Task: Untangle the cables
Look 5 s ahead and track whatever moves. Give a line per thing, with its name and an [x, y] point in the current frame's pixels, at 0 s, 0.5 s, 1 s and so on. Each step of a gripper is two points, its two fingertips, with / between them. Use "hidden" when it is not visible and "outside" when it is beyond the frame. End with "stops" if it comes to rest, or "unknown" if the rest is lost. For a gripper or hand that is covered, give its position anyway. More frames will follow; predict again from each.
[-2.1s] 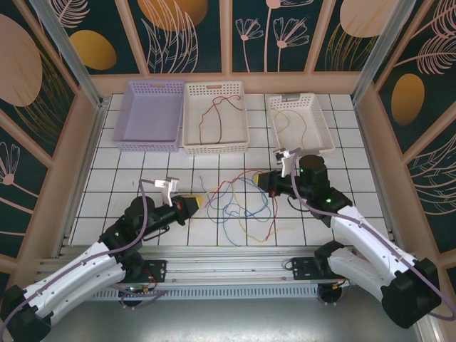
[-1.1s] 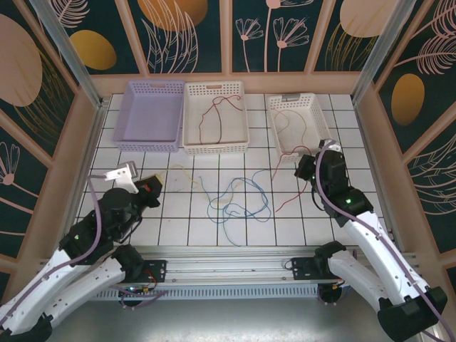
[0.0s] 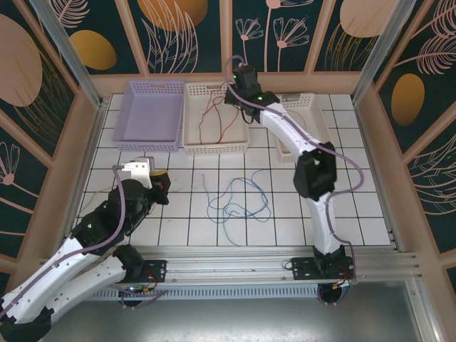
red cable: [222, 115] [218, 120] [216, 130] stops
yellow cable: [125, 192] [125, 192] [125, 192] [125, 192] [125, 192] [125, 192] [125, 192] [152, 160] [180, 128] [208, 96] [255, 90]
robot's left gripper: [167, 172]/[167, 172] [168, 172]/[168, 172] [164, 172]/[173, 173] [156, 193]/[178, 187] [148, 208]/[172, 198] [152, 205]/[165, 199] [154, 206]/[165, 202] [161, 203]/[161, 203] [178, 174]/[178, 174] [225, 94]/[225, 94] [289, 72]/[289, 72]
robot's right gripper: [234, 92]/[234, 92] [226, 101]/[226, 101] [220, 104]/[227, 104] [217, 94]/[235, 92] [240, 118]/[267, 112] [262, 155]/[286, 146] [274, 168]/[295, 162] [277, 172]/[297, 167] [279, 174]/[300, 170] [290, 175]/[312, 173] [308, 174]/[330, 174]

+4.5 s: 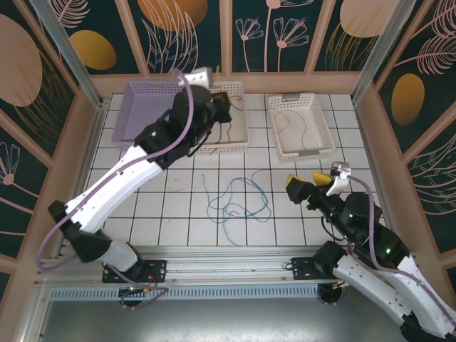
yellow cable: [208, 96] [255, 90] [303, 84] [302, 103] [302, 121] [302, 126] stops
robot's left gripper: [223, 95]/[223, 95] [288, 72]/[288, 72] [316, 71]/[316, 71] [320, 95]/[320, 95] [306, 128]/[306, 128] [301, 137]/[301, 137] [296, 139]/[299, 138] [290, 141]/[301, 140] [288, 129]/[307, 129] [279, 111]/[302, 112] [227, 159]/[251, 161]
robot's right gripper: [289, 175]/[311, 173] [308, 174]/[330, 174] [314, 175]/[335, 175] [317, 174]/[339, 175] [319, 175]/[341, 175] [318, 175]/[341, 175] [319, 174]/[341, 175] [319, 174]/[342, 175] [319, 174]/[341, 175] [314, 172]/[337, 174] [282, 173]/[307, 173]

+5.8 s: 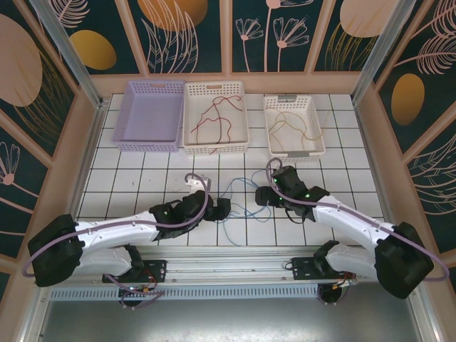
short blue cable: [234, 200] [234, 200] [233, 200] [229, 195] [226, 194] [224, 197] [225, 201] [225, 202] [225, 204] [221, 201] [213, 170]
long blue cable: [239, 206] [239, 206] [239, 206] [233, 203] [230, 204] [230, 208] [231, 212] [231, 214] [232, 217] [231, 213] [216, 198]
robot's left gripper: [203, 200]/[226, 201] [197, 199]/[221, 200] [194, 199]/[218, 199] [194, 200]/[218, 201] [207, 194]/[224, 197] [208, 192]/[222, 191] [199, 182]/[211, 178] [214, 178]/[228, 180] [217, 185]/[226, 188] [216, 182]/[216, 182] [195, 144]/[195, 144]
robot's right gripper: [260, 195]/[281, 196] [258, 203]/[273, 202] [266, 201]/[266, 201] [254, 181]/[254, 181] [244, 178]/[244, 178] [238, 183]/[238, 183] [238, 190]/[238, 190] [236, 193]/[236, 193] [237, 193]/[237, 193] [238, 189]/[238, 189] [244, 185]/[250, 183]

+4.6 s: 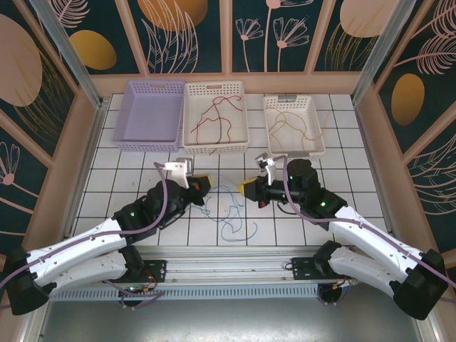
short blue cable: [220, 200] [211, 162] [197, 148] [188, 138] [164, 112] [153, 88] [147, 68] [146, 81] [149, 95] [155, 106] [157, 111]
long blue cable: [231, 212] [212, 194] [202, 191] [194, 190] [192, 188] [187, 192] stops
robot's left gripper: [209, 176]/[209, 176] [195, 135]/[195, 135] [181, 108]/[181, 108] [176, 101]/[176, 101] [140, 70]/[140, 70] [106, 24]/[106, 24] [102, 17]/[102, 17] [108, 27]/[108, 27] [121, 56]/[121, 56] [137, 81]/[137, 81] [145, 92]/[145, 92]
robot's right gripper: [239, 186]/[239, 186] [240, 190]/[249, 187] [227, 197]/[237, 192] [203, 196]/[214, 188] [204, 197]/[217, 191] [203, 196]/[215, 190] [199, 201]/[210, 193] [201, 196]/[212, 185] [204, 205]/[213, 193] [210, 207]/[219, 194] [214, 208]/[223, 195]

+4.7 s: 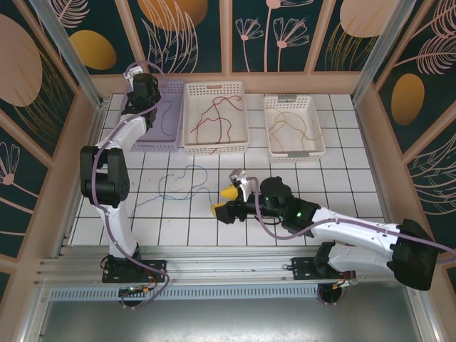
yellow cable: [301, 130] [301, 130] [301, 130] [301, 130] [301, 130] [301, 130] [301, 130] [300, 128] [295, 125] [289, 123] [289, 122]
robot's left gripper: [142, 88]/[142, 88] [148, 97]/[148, 97] [141, 105]/[161, 96] [143, 111]/[167, 101] [144, 158]/[168, 151] stops
robot's right gripper: [212, 207]/[221, 194] [214, 208]/[224, 195] [233, 183]/[249, 180] [291, 140]/[307, 149] [314, 124]/[328, 136] [320, 120]/[331, 129] [319, 117]/[325, 123] [323, 119]/[323, 120] [306, 111]/[306, 111] [283, 132]/[284, 133] [281, 129]/[282, 129]

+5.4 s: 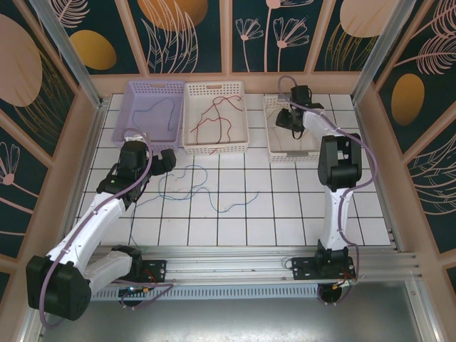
robot's right gripper: [281, 122]/[290, 125] [284, 98]/[297, 101] [296, 102]/[309, 107] [288, 126]/[299, 131] [284, 124]/[296, 127] [293, 118]/[306, 121] [292, 131]/[304, 133] [299, 129]/[310, 131] [304, 127]/[304, 127] [291, 126]/[297, 126] [238, 143]/[252, 140]

